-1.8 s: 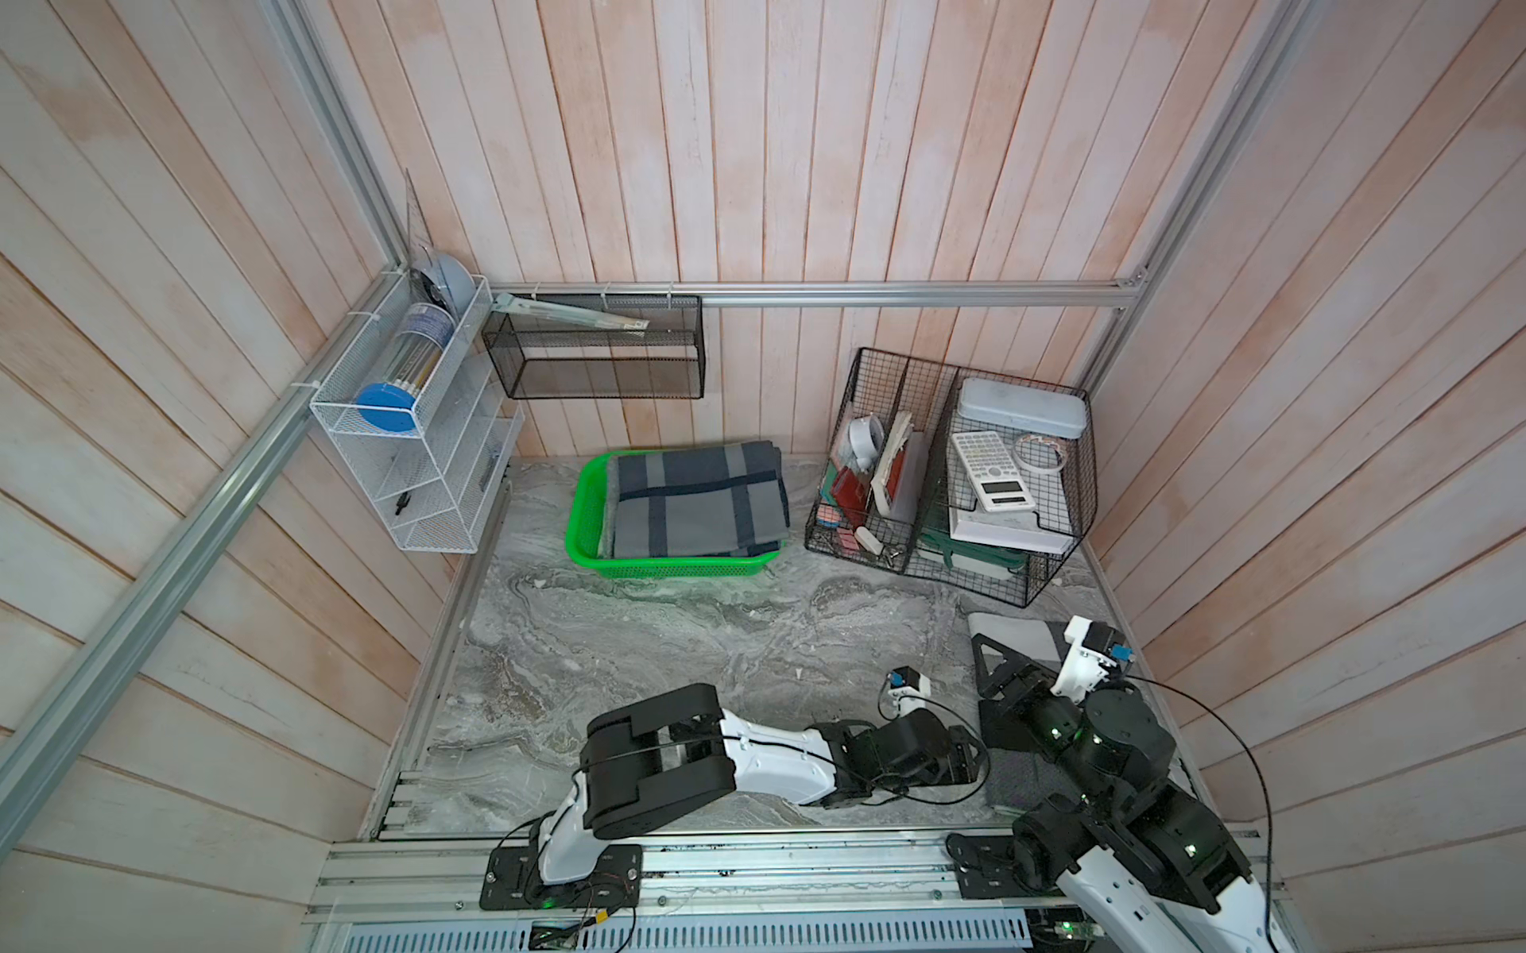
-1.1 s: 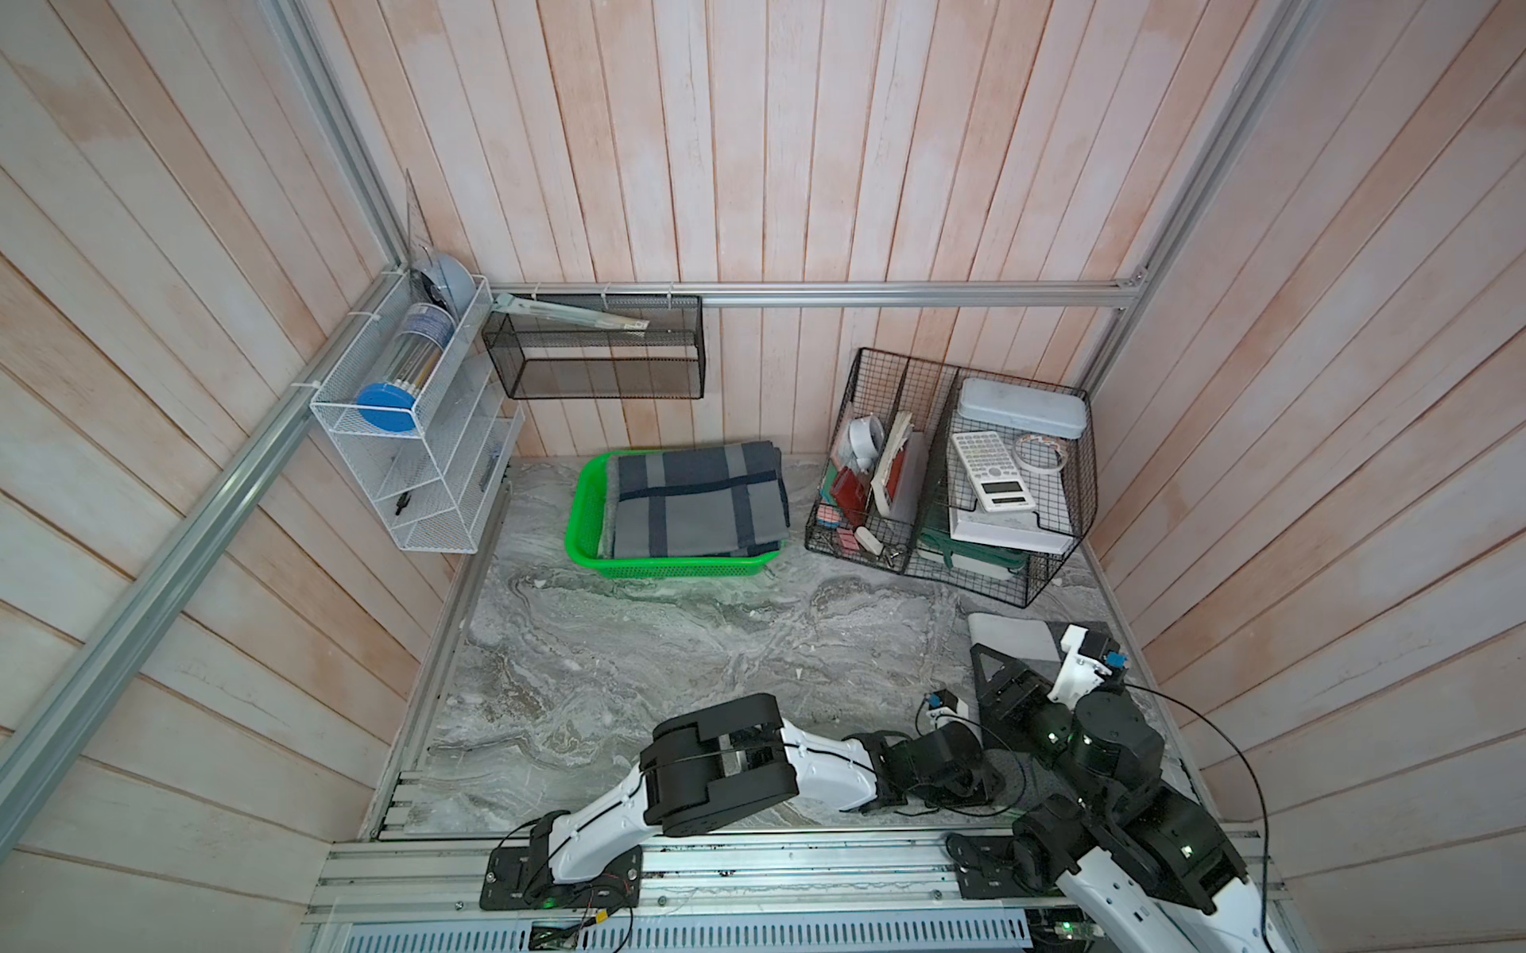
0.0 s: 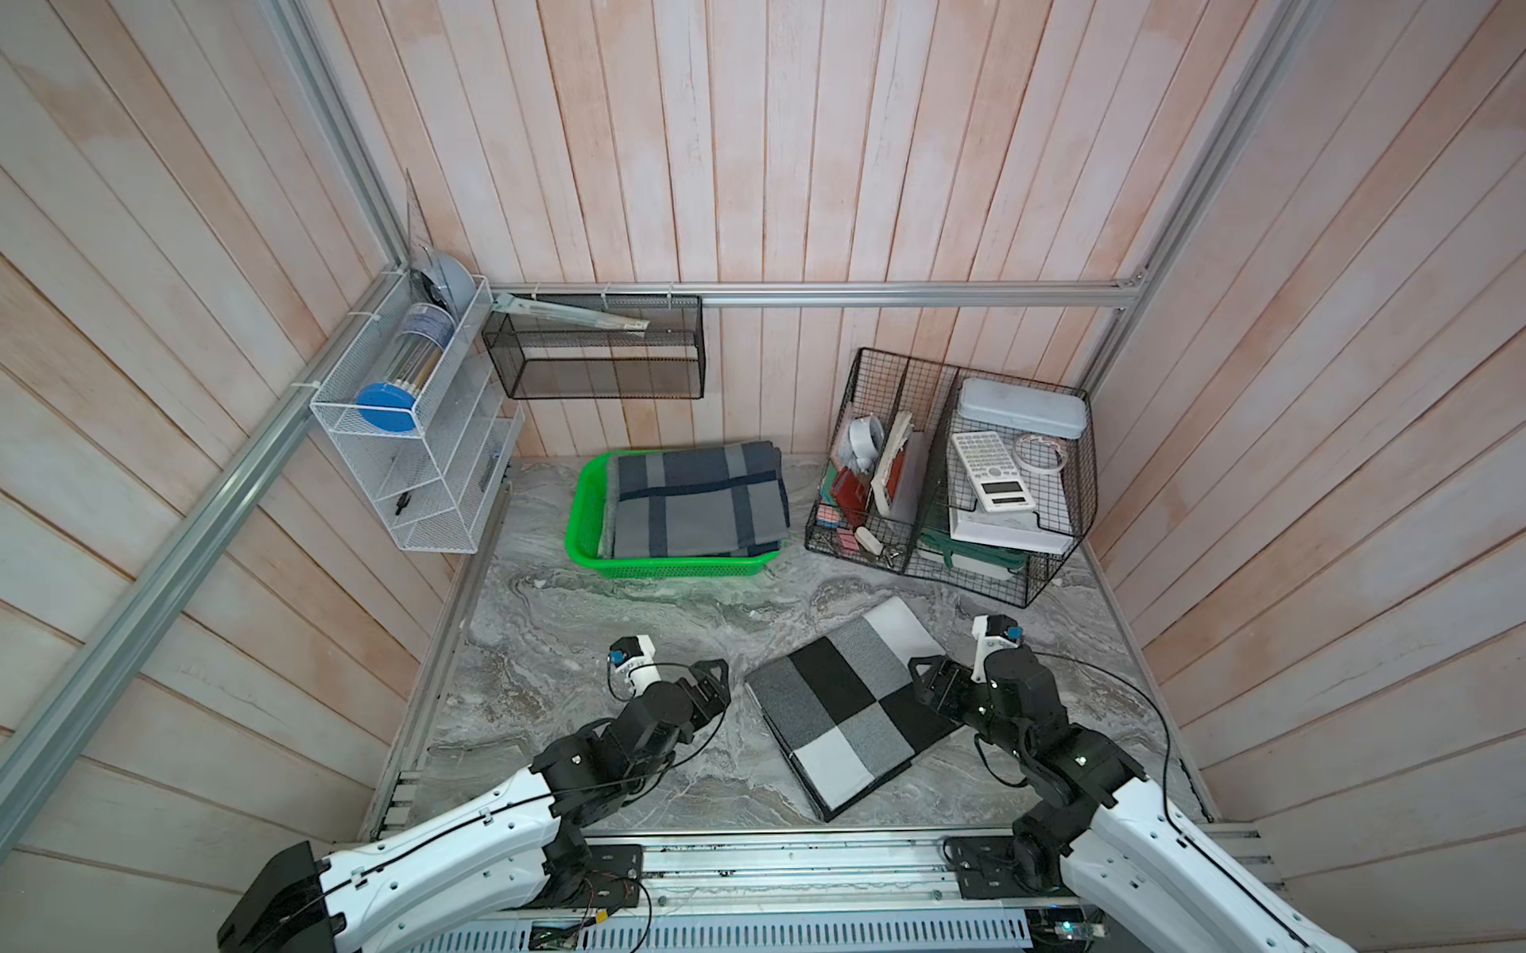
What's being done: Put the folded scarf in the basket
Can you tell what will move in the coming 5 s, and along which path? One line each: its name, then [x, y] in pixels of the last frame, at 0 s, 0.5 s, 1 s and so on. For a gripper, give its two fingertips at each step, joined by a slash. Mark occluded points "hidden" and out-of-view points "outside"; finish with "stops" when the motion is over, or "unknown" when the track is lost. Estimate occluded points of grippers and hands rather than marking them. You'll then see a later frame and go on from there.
black, grey and white checked folded scarf: [858, 705] [858, 705] [858, 705] [815, 723] [806, 727] [806, 727] [806, 727] [806, 727] [811, 723] [801, 698] [768, 644]
robot's left gripper: [680, 693]/[725, 665] [734, 732]/[774, 714] [758, 710]/[775, 700] [699, 669]/[729, 647] [673, 684]/[718, 663] [676, 691]/[720, 677] [686, 691]/[722, 679] [704, 684]/[734, 673] [731, 679]/[735, 678] [721, 656]/[725, 655] [672, 610]/[677, 608]
robot's right gripper: [911, 661]/[945, 676] [891, 673]/[919, 678] [886, 686]/[914, 691] [822, 747]/[850, 742] [871, 659]/[909, 667] [899, 669]/[933, 681] [886, 679]/[916, 688] [867, 674]/[891, 680] [872, 675]/[876, 676] [884, 655]/[888, 655] [857, 600]/[860, 600]

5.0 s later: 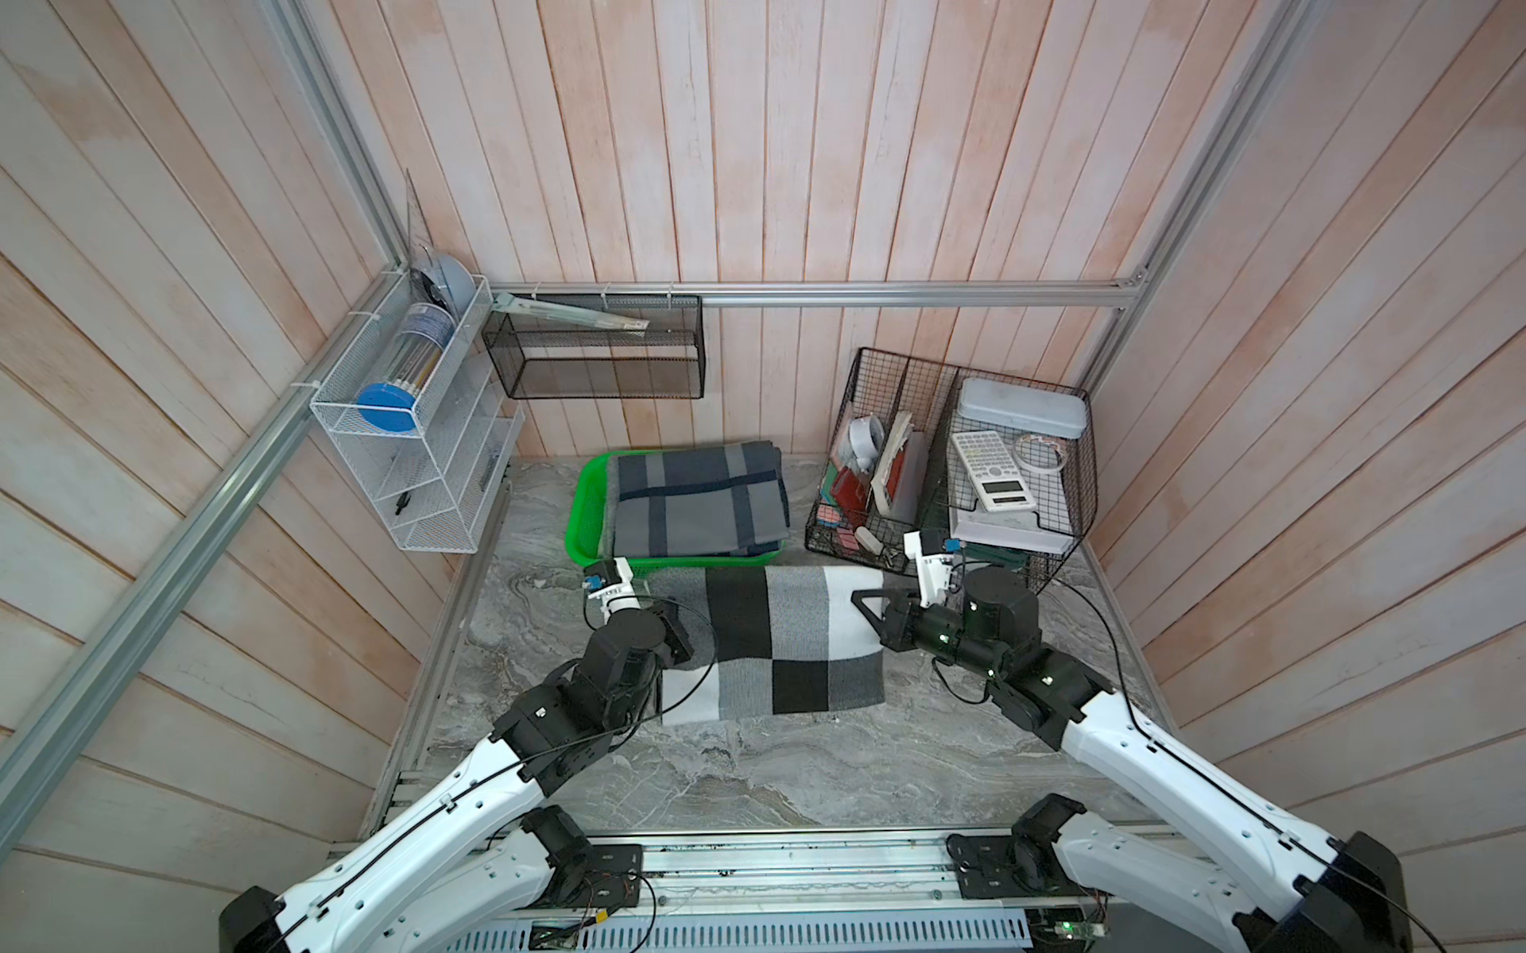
black, grey and white checked folded scarf: [765, 641] [715, 550] [696, 500] [694, 488] stops
robot's left gripper: [668, 605]/[673, 603] [620, 519]/[625, 517] [604, 470]/[609, 468] [604, 451]/[608, 449] [604, 438]/[608, 436] [595, 443]/[616, 433] [570, 446]/[620, 415] [578, 508]/[631, 480] [542, 594]/[601, 566] [526, 620]/[587, 594] [530, 601]/[591, 583]
robot's right gripper: [854, 595]/[858, 595] [804, 502]/[809, 501] [768, 452]/[772, 451] [763, 439]/[766, 438] [757, 431]/[761, 431] [749, 433]/[760, 432] [761, 445]/[792, 443] [879, 501]/[922, 497] [956, 585]/[1023, 593] [980, 589]/[1047, 606] [986, 589]/[1051, 604]

